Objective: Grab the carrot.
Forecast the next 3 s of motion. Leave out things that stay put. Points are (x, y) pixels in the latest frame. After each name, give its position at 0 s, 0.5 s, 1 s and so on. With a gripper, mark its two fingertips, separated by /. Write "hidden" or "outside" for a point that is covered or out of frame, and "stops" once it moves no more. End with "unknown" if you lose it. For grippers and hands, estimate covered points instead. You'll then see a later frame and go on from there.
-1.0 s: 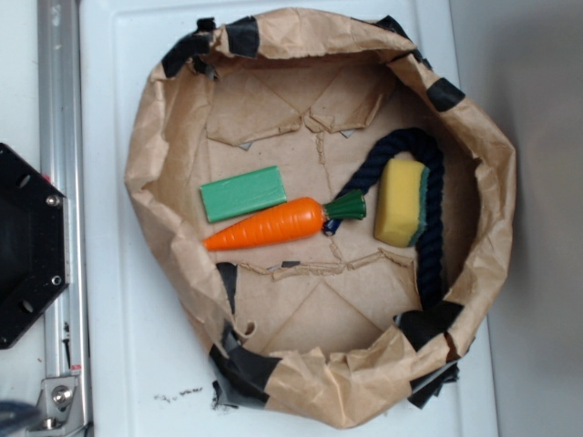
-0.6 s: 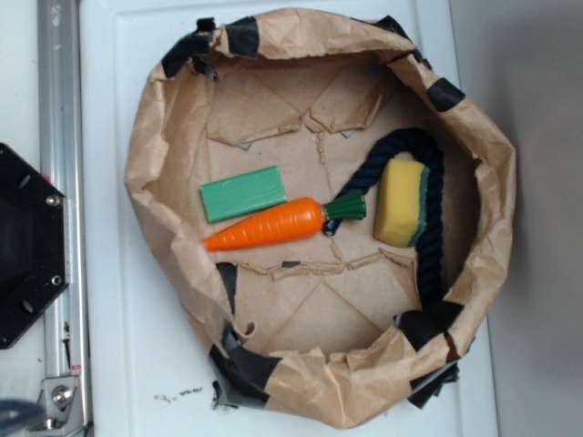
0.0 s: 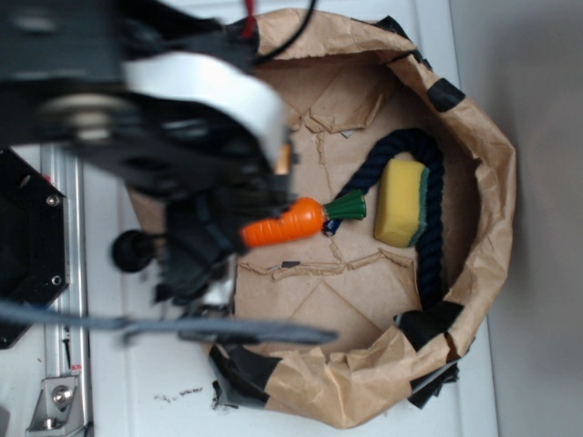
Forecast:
orange toy carrot: (285, 223) (286, 224) (293, 229) (299, 234) (301, 220) (297, 178) (292, 136)
robot's right gripper: (225, 177)/(211, 289) (301, 191)/(292, 269) (311, 244)/(300, 310) (309, 266)/(295, 331) (353, 221)/(350, 305) (333, 170)/(345, 251) (326, 132)/(346, 211)

